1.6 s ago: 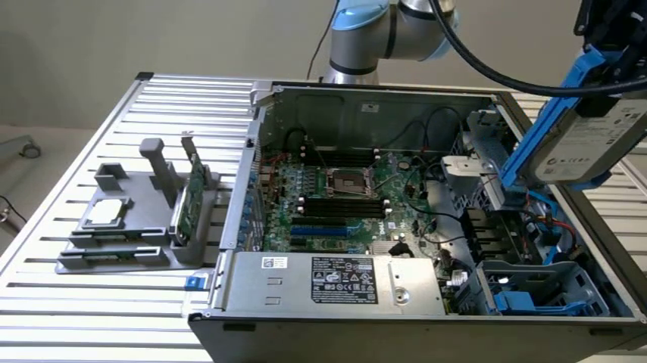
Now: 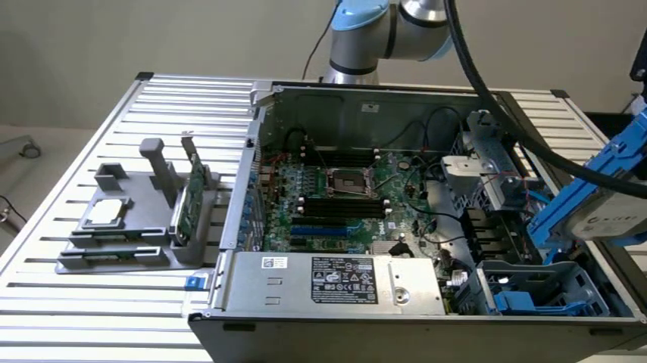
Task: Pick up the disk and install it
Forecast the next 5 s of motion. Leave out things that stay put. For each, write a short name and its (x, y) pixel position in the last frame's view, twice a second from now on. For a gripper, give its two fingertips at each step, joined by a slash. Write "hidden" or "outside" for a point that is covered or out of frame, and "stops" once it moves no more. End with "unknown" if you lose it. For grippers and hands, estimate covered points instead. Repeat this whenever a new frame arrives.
hard disk in blue caddy: (606, 190) (598, 201) (590, 213) (583, 220) (576, 221) (569, 221) (565, 222) (566, 223) (567, 225) stops
gripper: (624, 147)/(645, 170) (638, 169)/outside (618, 182)/(640, 208) (588, 189)/(608, 216) (575, 193)/(593, 218) (563, 192)/(580, 216) (562, 189)/(578, 213) (564, 190)/(579, 213) (561, 193)/(575, 215) (565, 196)/(579, 219) (566, 199)/(579, 221)

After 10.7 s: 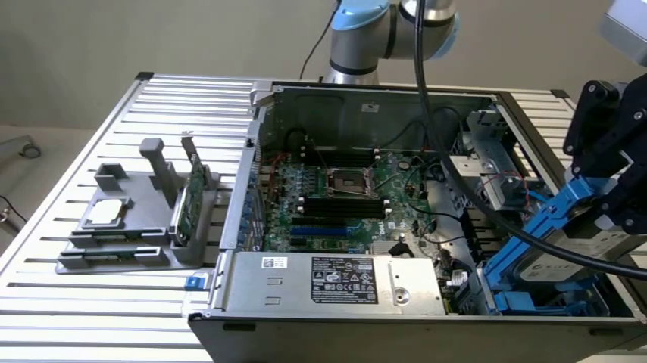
hard disk in blue caddy: (562, 236) (561, 238) (561, 241) (560, 243) (558, 245) (555, 247) (552, 249) (547, 253) (537, 264) (528, 275) (522, 281)
gripper: (562, 208)/(577, 231) (563, 209)/(578, 231) (563, 212)/(578, 235) (561, 216)/(576, 239) (558, 218)/(572, 241) (554, 220)/(568, 243) (552, 222)/(565, 244) (543, 223)/(557, 245) (537, 216)/(559, 252) stops

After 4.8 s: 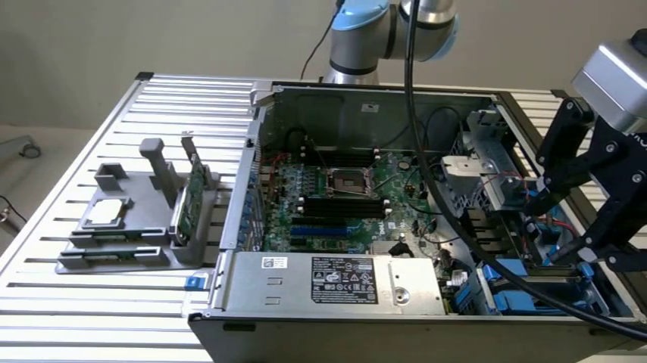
gripper: (535, 212)/(561, 255) (534, 213)/(560, 256) (533, 215)/(559, 257) (533, 218)/(559, 260) (536, 221)/(563, 263) (535, 226)/(560, 266) (536, 238)/(551, 262) (541, 250)/(543, 253) (542, 253)/(542, 254) (543, 255)/(543, 255) (547, 256)/(547, 257)

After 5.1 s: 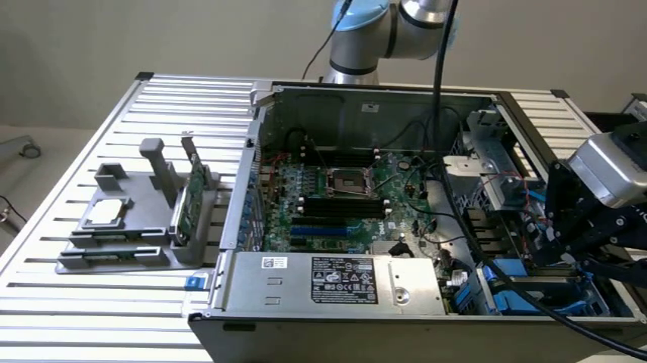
gripper: (547, 257)/(547, 258) (543, 262)/(543, 262) (539, 266)/(540, 266) (537, 268)/(537, 269) (536, 269)/(537, 270) (536, 270)/(536, 270) (541, 264)/(542, 265) (548, 257)/(549, 258) (545, 247)/(558, 265) (544, 240)/(562, 270) (546, 240)/(562, 269)

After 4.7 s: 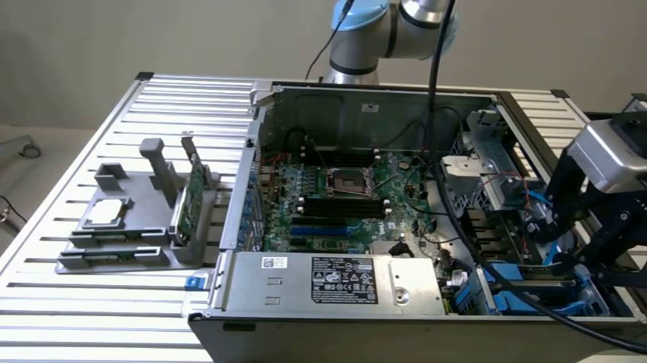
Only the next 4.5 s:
gripper: (545, 240)/(562, 269) (547, 239)/(561, 269) (549, 239)/(561, 269) (551, 239)/(561, 268) (553, 239)/(561, 268) (556, 239)/(561, 267) (558, 239)/(560, 267) (561, 240)/(560, 266) (563, 241)/(560, 266) (566, 241)/(560, 266)

